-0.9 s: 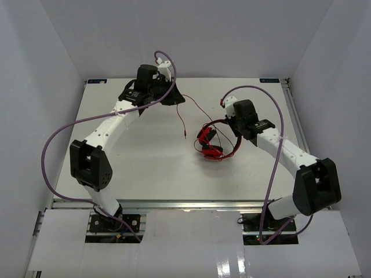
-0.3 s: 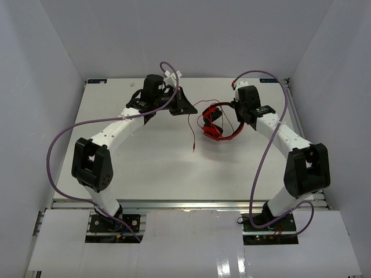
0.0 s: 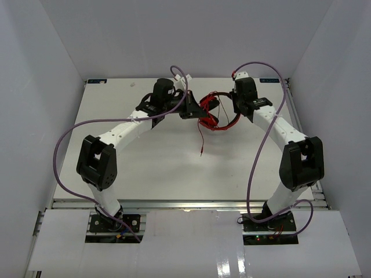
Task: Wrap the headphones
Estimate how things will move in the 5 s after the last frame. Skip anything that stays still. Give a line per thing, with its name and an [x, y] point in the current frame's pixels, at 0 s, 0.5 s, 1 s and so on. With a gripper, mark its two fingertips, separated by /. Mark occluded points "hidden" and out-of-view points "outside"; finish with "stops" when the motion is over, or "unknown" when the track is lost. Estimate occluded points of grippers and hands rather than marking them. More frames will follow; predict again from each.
red headphones with cable: [218, 111] [215, 102] [210, 108] [207, 106] [208, 103] [206, 103] [205, 99] [204, 98] [203, 101] [204, 110] [204, 120]
robot's left gripper: [207, 115]/[207, 115] [207, 119]/[207, 119] [202, 128]/[202, 128] [196, 139]/[199, 139] [196, 139]/[198, 139] [178, 138]/[187, 140] [187, 146]/[196, 156] [193, 124]/[204, 132] [199, 128]/[199, 128] [189, 127]/[189, 127] [186, 129]/[189, 133]
robot's right gripper: [239, 106]/[241, 106] [236, 100]/[238, 101] [228, 109]/[229, 110] [225, 110]/[227, 110] [225, 107]/[227, 108] [225, 107]/[226, 107] [223, 103]/[224, 103] [221, 102]/[222, 102] [219, 104]/[220, 105] [221, 109]/[223, 109] [219, 121]/[220, 121]

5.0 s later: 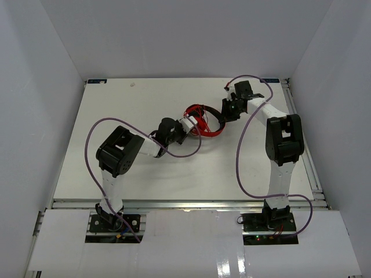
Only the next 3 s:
red headphones with cable: [204, 120] [204, 122] [205, 123] [205, 128] [196, 131] [193, 135] [194, 136]
robot's left gripper: [186, 129]/[189, 133] [184, 128]/[193, 141] [181, 139]/[191, 151] [171, 140]/[185, 148] [154, 141]/[171, 145] [151, 154]/[167, 155] [150, 153]/[166, 153]
robot's right gripper: [219, 121]/[220, 121] [219, 122]/[220, 122] [219, 123]/[220, 123] [221, 126]/[222, 126] [211, 123]/[212, 122] [211, 129]/[213, 128] [208, 131]/[220, 126]

